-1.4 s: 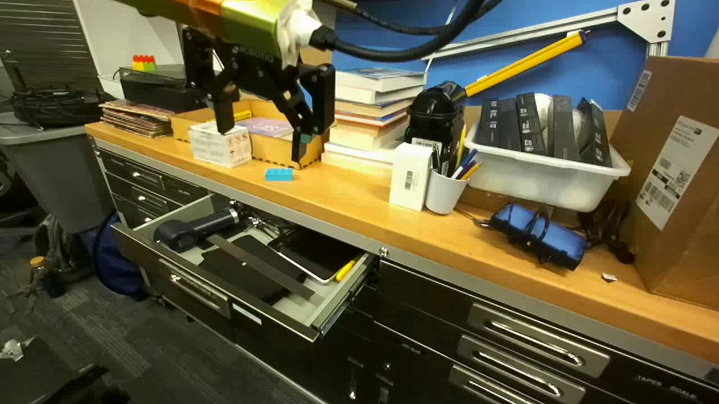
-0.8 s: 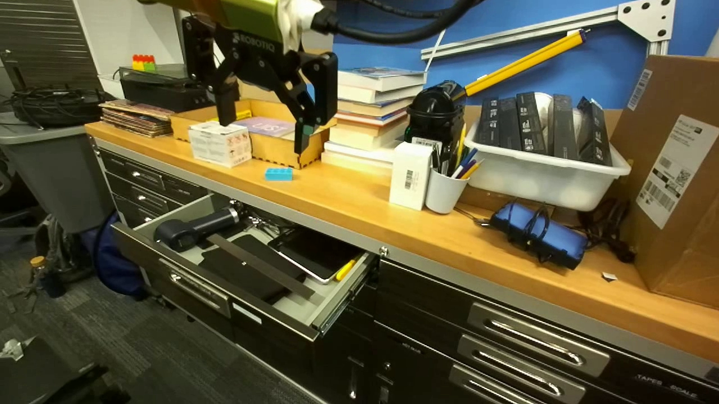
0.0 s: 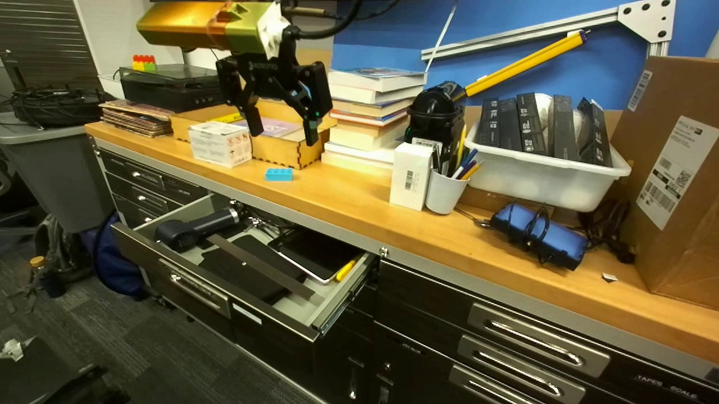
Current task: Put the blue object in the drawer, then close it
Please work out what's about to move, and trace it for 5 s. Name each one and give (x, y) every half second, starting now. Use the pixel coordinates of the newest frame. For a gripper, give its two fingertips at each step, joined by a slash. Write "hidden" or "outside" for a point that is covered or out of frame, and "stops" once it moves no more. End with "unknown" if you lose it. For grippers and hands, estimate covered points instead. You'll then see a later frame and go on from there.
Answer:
blue toy brick: (279, 175) (279, 175) (279, 175) (279, 175) (279, 175) (279, 175) (278, 176) (279, 186) (273, 215) (261, 254) (255, 272)
gripper: (312, 144)/(261, 137) (299, 165)/(260, 165) (282, 173)/(246, 172) (283, 171)/(249, 172) (288, 169)/(255, 172) (296, 167)/(263, 170) (297, 174)/(268, 177) (292, 182)/(266, 184) (295, 218)/(266, 218) (273, 258)/(245, 254) (272, 266)/(238, 258)

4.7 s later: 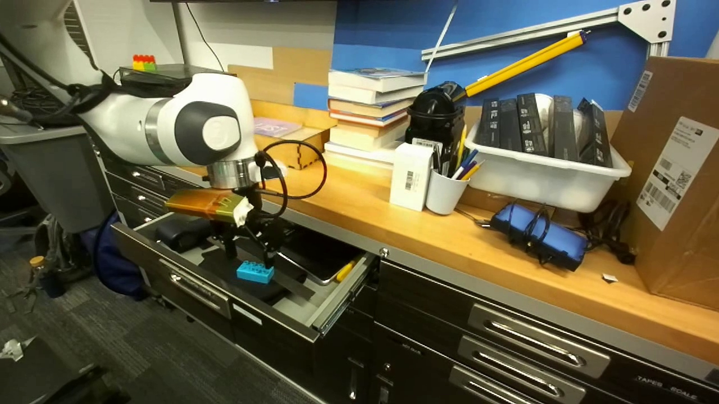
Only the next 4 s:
blue toy brick: (255, 272) (255, 272) (255, 272) (258, 269) (264, 264) (276, 255) (297, 239) hidden hidden
black drawer with metal handle: (245, 267) (245, 267) (245, 267) (248, 266) (253, 263) (264, 259) (280, 254) (290, 249) (291, 249)
gripper: (269, 266)/(234, 259) (276, 277)/(242, 266) (254, 319)/(220, 303) (245, 335)/(210, 319) (254, 323)/(220, 312) (262, 293)/(231, 288) (280, 262)/(254, 261) (293, 238)/(270, 239) (293, 234)/(271, 234)

